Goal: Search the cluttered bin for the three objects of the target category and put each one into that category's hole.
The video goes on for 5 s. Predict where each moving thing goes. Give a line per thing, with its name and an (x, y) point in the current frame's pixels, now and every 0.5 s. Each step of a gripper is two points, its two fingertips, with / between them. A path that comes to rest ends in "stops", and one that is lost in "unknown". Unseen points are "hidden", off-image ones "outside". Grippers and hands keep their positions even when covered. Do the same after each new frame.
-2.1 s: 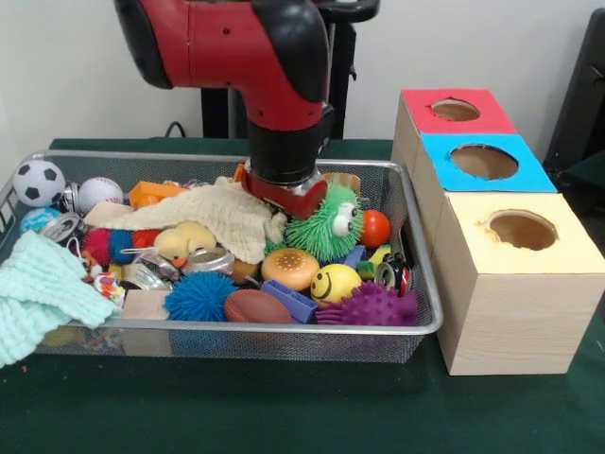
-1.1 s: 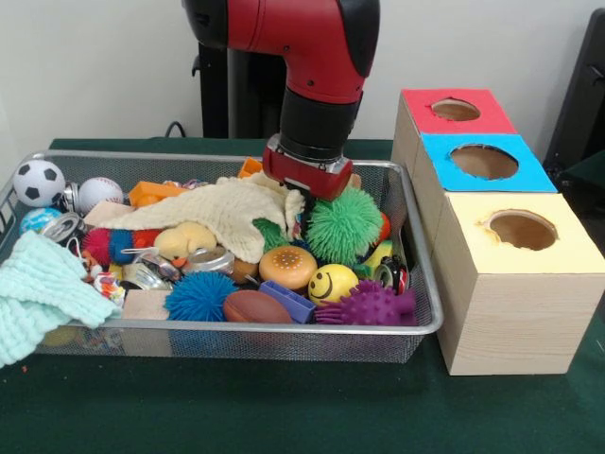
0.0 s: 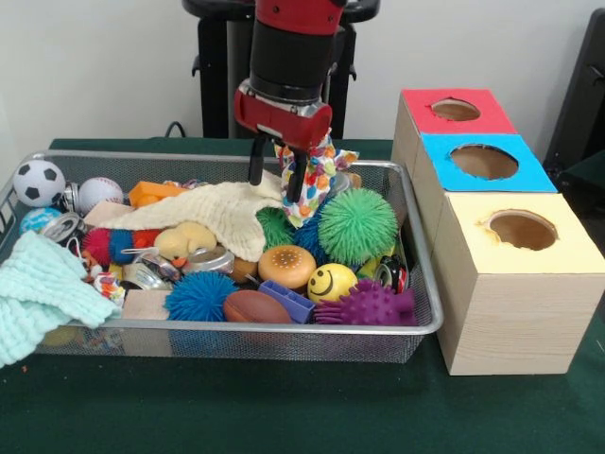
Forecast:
mint green cloth: (43, 295) (43, 295) (43, 295) (43, 295) (43, 295) (43, 295) (43, 295) (43, 295) (34, 289) (28, 286) (28, 287)
large crumpled polka-dot paper: (310, 175) (308, 170) (307, 166) (307, 166) (306, 166) (305, 166) (305, 166) (301, 164) stops
plush tiger: (87, 269) (87, 269) (87, 269) (87, 269) (87, 269) (87, 269) (87, 269) (87, 269) (81, 273) (87, 274) (102, 272)
plain yellow ball: (55, 323) (55, 323) (55, 323) (55, 323) (55, 323) (55, 323) (55, 323) (55, 323) (42, 321) (44, 317) (63, 312)
gripper: (283, 198)/(255, 185) (283, 167)/(253, 155) (258, 117)/(224, 103) (213, 140)/(178, 124) (174, 189)/(139, 173) (130, 214)/(98, 196) (85, 224)/(50, 206) (51, 257)/(14, 240) (33, 299)/(1, 285) (29, 295)/(20, 287) (47, 297)/(47, 297)

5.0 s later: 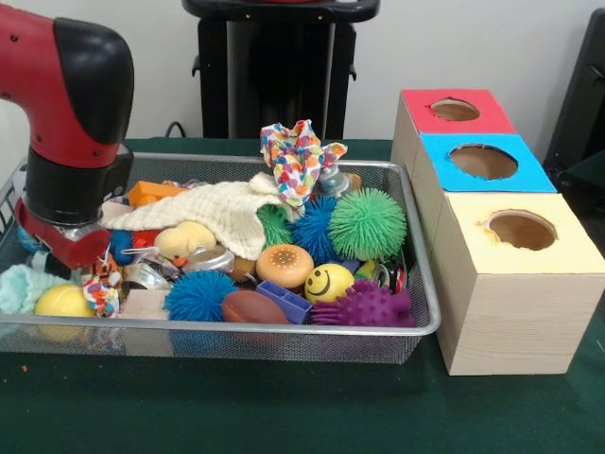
mint green cloth: (28, 287) (36, 281) (83, 253) (127, 230) (179, 216) (220, 217) (240, 220) (247, 221) (224, 217) (177, 217) (142, 219)
cream cloth: (210, 211) (212, 211) (225, 208) (235, 208) (248, 207) (250, 208) (234, 214) (212, 223) (177, 228) (132, 226) (129, 220)
large crumpled polka-dot paper: (299, 162) (299, 162) (301, 159) (301, 159) (305, 156) (311, 155) (312, 159) (306, 166) (284, 176) (254, 182) (240, 177)
plush tiger: (102, 272) (110, 270) (159, 250) (187, 238) (212, 234) (232, 230) (249, 230) (266, 232) (274, 236) (243, 241) (222, 251)
yellow plush duck: (184, 242) (186, 241) (203, 236) (219, 238) (239, 244) (250, 251) (258, 259) (263, 265) (260, 266) (247, 271) (240, 279)
plain yellow ball: (63, 312) (68, 312) (78, 306) (18, 303) (11, 302) stops
crushed silver can: (208, 264) (210, 263) (227, 259) (227, 264) (230, 267) (233, 268) (235, 269) (233, 270) (221, 270) (185, 260) (163, 260)
crushed pale gold can: (148, 274) (151, 274) (170, 275) (170, 274) (168, 273) (167, 271) (167, 271) (163, 272) (153, 273) (119, 273) (92, 276)
crushed red soda can: hidden hidden hidden (67, 249) (67, 249) (67, 249) (67, 249) (66, 249) (61, 250) (35, 260) (27, 263)
blue spiky ball: (319, 230) (319, 230) (320, 228) (320, 228) (322, 228) (326, 228) (328, 228) (325, 228) (313, 226) (295, 225) (291, 225)
gripper: (47, 296)/(47, 296) (53, 293)/(53, 293) (107, 255)/(107, 255) (155, 221)/(155, 221) (213, 224)/(213, 224) (263, 229)/(263, 229) (267, 251)/(267, 251) (258, 260)/(258, 260) (230, 265)/(230, 265) (176, 266)/(176, 266) (127, 255)/(127, 255)

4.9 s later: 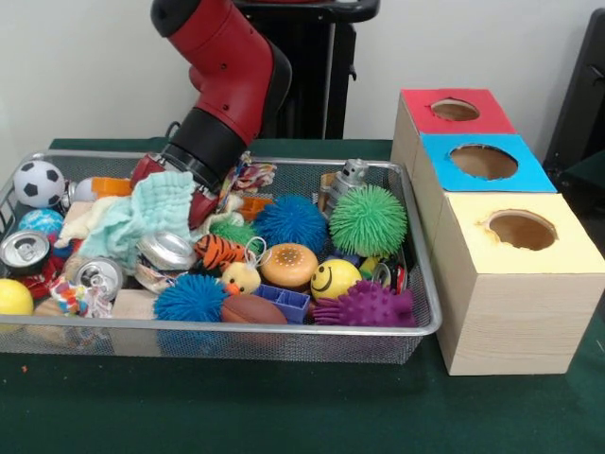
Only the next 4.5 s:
mint green cloth: (145, 219) (130, 219) (118, 217) (45, 187) (91, 145) (183, 144) (217, 144) (246, 124) (244, 87) (236, 118)
cream cloth: (128, 220) (137, 219) (156, 214) (159, 215) (153, 214) stops
large crumpled polka-dot paper: (239, 178) (242, 176) (252, 177) (252, 175) (250, 174) (251, 174) (259, 174) (268, 169) (282, 163) (286, 162)
crushed silver can: (164, 260) (159, 262) (154, 264) stops
gripper: (128, 255)/(128, 255) (117, 252)/(117, 252) (101, 230)/(101, 230) (51, 168)/(51, 168) (97, 147)/(97, 147) (195, 148)/(195, 148) (241, 165)/(241, 165) (263, 113)/(263, 113) (254, 40)/(254, 40) (240, 81)/(240, 81)

